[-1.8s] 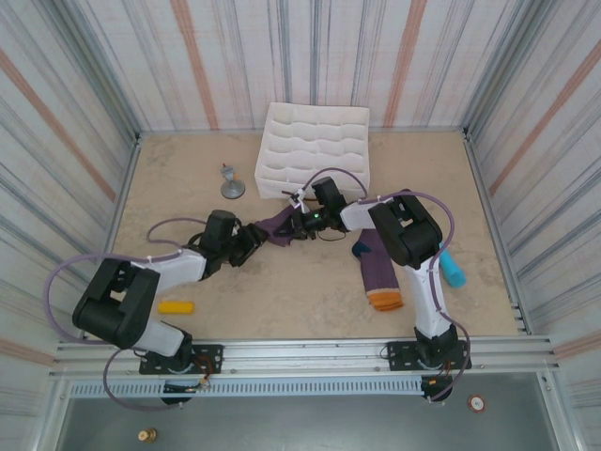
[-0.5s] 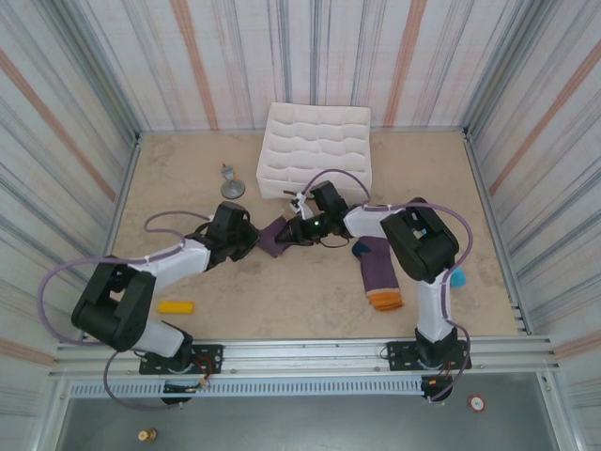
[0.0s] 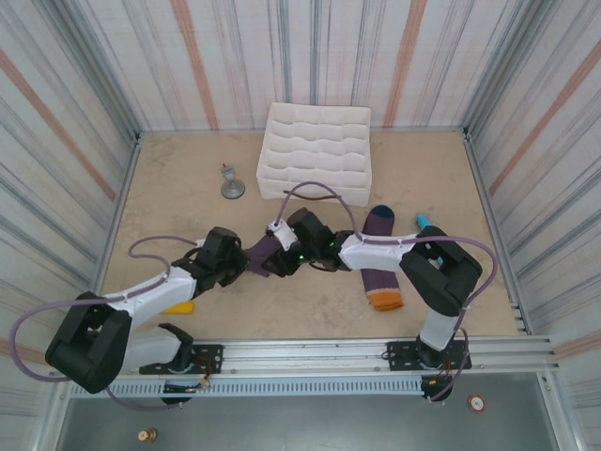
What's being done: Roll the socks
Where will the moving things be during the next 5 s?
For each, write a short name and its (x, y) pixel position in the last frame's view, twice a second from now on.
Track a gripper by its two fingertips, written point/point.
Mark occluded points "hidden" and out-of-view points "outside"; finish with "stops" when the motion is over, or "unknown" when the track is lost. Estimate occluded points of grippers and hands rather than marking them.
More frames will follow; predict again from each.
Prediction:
robot's left gripper: (244, 262)/(247, 259) (247, 267)/(249, 264) (246, 267)/(249, 265) (246, 267)/(249, 265) (234, 271)/(250, 254) (249, 245)/(269, 236) (265, 238)/(284, 236) (272, 239)/(289, 240) (278, 242)/(288, 244) (279, 242)/(279, 243) (264, 241)/(265, 241)
robot's right gripper: (264, 266)/(275, 253) (258, 276)/(267, 257) (261, 281)/(269, 264) (264, 277)/(267, 270) (266, 276)/(268, 273) (267, 277)/(268, 274) (269, 278)/(270, 275) (270, 278)/(271, 275) (271, 276)/(273, 273) (273, 276)/(274, 273) (275, 272)/(276, 270)

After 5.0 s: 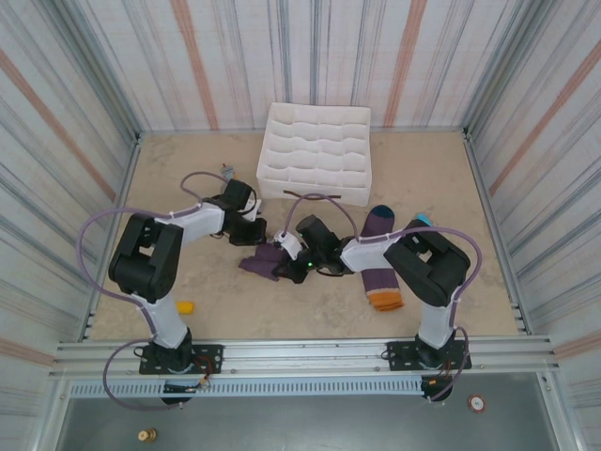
purple sock with beige trim: (264, 262) (261, 257) (260, 252) (269, 246) (269, 246) (270, 248) (272, 251) stops
robot's left gripper: (264, 241)/(265, 241) (255, 244)/(256, 244) (239, 239)/(258, 234) (235, 253)/(253, 243) (243, 270)/(258, 257) (256, 258)/(264, 250) (262, 251)/(263, 250) (258, 261)/(259, 260) (258, 264)/(260, 263) stops
robot's right gripper: (275, 272)/(276, 270) (272, 265)/(273, 264) (272, 262)/(274, 262) (277, 259)/(279, 259) (278, 259)/(280, 259) (280, 257)/(282, 258) (284, 255)/(286, 255) (283, 258)/(297, 251) (273, 282)/(284, 263) (267, 279)/(276, 260) (265, 275)/(274, 258)

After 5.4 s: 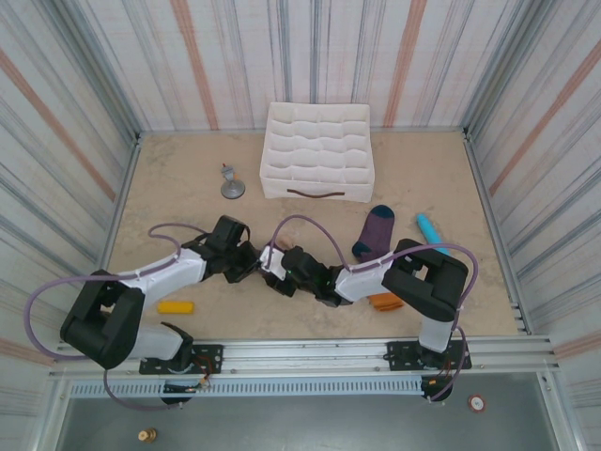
purple sock with beige trim: (275, 255) (276, 256) (275, 256) (278, 253) (280, 251) (283, 250) (286, 250) (288, 249) (290, 250) (291, 253) (294, 255)
robot's left gripper: (259, 266)/(260, 265) (261, 266)/(263, 265) (256, 266)/(265, 259) (248, 259)/(264, 245) (250, 262)/(265, 247) (259, 258)/(273, 246) (269, 252)/(278, 244) (275, 245)/(277, 243) (272, 243)/(274, 241) (276, 242)/(279, 242) (280, 245)/(282, 244)
robot's right gripper: (266, 276)/(275, 258) (272, 278)/(281, 262) (273, 270)/(276, 265) (274, 263)/(277, 260) (280, 259)/(283, 258) (286, 258)/(289, 259) (290, 258)/(293, 259) (291, 253)/(298, 256) (296, 254)/(307, 255) (292, 248)/(305, 248) (300, 243)/(311, 244)

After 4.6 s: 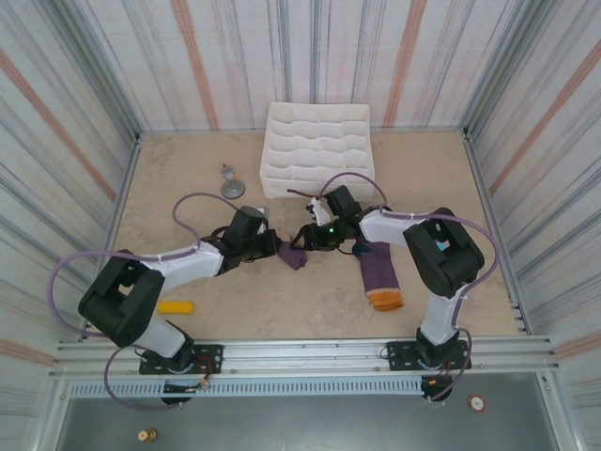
purple sock with beige trim: (292, 254) (294, 256) (295, 258) (295, 256) (293, 256) (291, 260) (291, 263) (294, 254) (284, 226) (275, 208) (272, 202)
robot's left gripper: (278, 243)/(280, 242) (281, 245)/(283, 245) (284, 248)/(286, 248) (283, 246)/(285, 247) (280, 248)/(283, 247) (281, 249)/(284, 249) (281, 251)/(284, 251) (264, 249)/(284, 241) (264, 230)/(282, 227) (268, 211)/(279, 206) (267, 198)/(273, 194)
robot's right gripper: (292, 247)/(305, 247) (300, 244)/(311, 245) (301, 253)/(303, 253) (299, 241)/(300, 241) (289, 246)/(296, 246) (284, 252)/(296, 252) (284, 262)/(296, 258) (296, 255)/(300, 255) (283, 229)/(285, 229) (274, 209)/(275, 209) (272, 204)/(273, 204)

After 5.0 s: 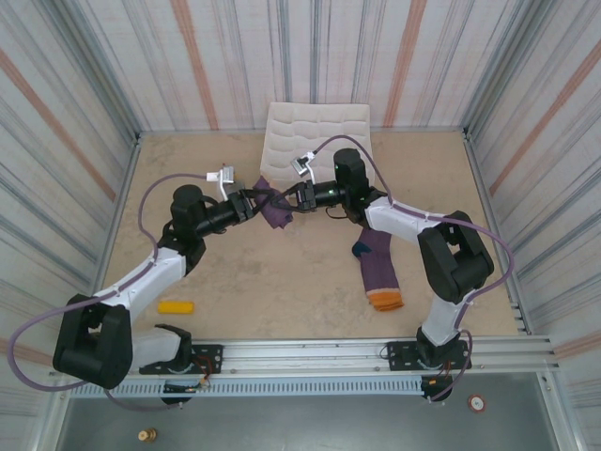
purple sock with beige trim: (272, 202) (267, 198) (265, 197) (265, 198) (261, 195) (256, 191) (266, 177) (276, 164) (286, 153) (294, 153) (294, 160)
white compartment organizer box: (317, 152) (317, 152) (317, 152) (317, 152) (318, 152) (321, 152) (313, 156) (306, 160) stops
robot's left gripper: (267, 197)/(273, 194) (267, 193)/(271, 190) (267, 193)/(269, 191) (266, 193)/(269, 193) (262, 188)/(266, 189) (258, 186)/(262, 187) (264, 168)/(268, 170) (279, 153)/(283, 155) (289, 148)/(292, 151) (298, 146)/(301, 149) (297, 154)/(300, 157)
robot's right gripper: (272, 204)/(273, 204) (266, 201)/(267, 201) (265, 200)/(267, 203) (312, 171)/(322, 177) (365, 170)/(377, 173) (376, 180)/(376, 181) (363, 187)/(363, 187) (350, 190)/(362, 191) (348, 193)/(364, 196) (351, 203)/(367, 207) (350, 210)/(366, 215)

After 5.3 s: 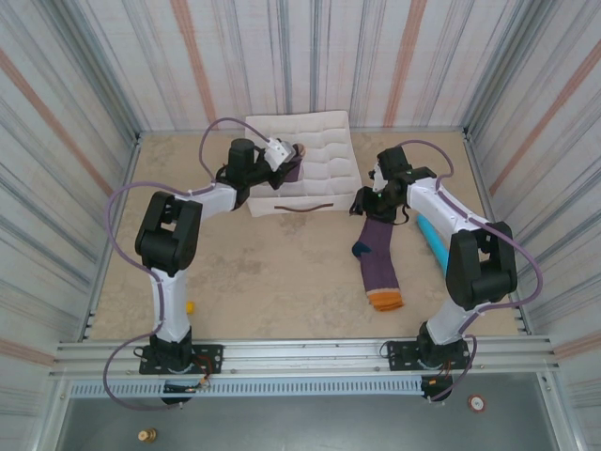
purple sock with beige trim: (292, 163) (290, 167) (288, 170) (290, 174) (291, 176) (292, 175) (291, 171) (290, 165) stops
robot's left gripper: (295, 159)/(298, 163) (292, 165)/(295, 168) (290, 168)/(293, 172) (290, 167)/(296, 175) (283, 158)/(299, 179) (278, 133)/(298, 148) (268, 161)/(294, 161) (253, 201)/(281, 197) (288, 241)/(313, 240) (340, 286)/(359, 285) (373, 312)/(389, 303)
robot's right gripper: (351, 212)/(366, 217) (350, 213)/(366, 218) (350, 213)/(366, 218) (351, 213)/(366, 218) (351, 216)/(367, 221) (332, 218)/(350, 222) (293, 208)/(320, 215) (278, 184)/(302, 198) (315, 180)/(341, 193) (358, 197)/(385, 213) (364, 203)/(391, 219)

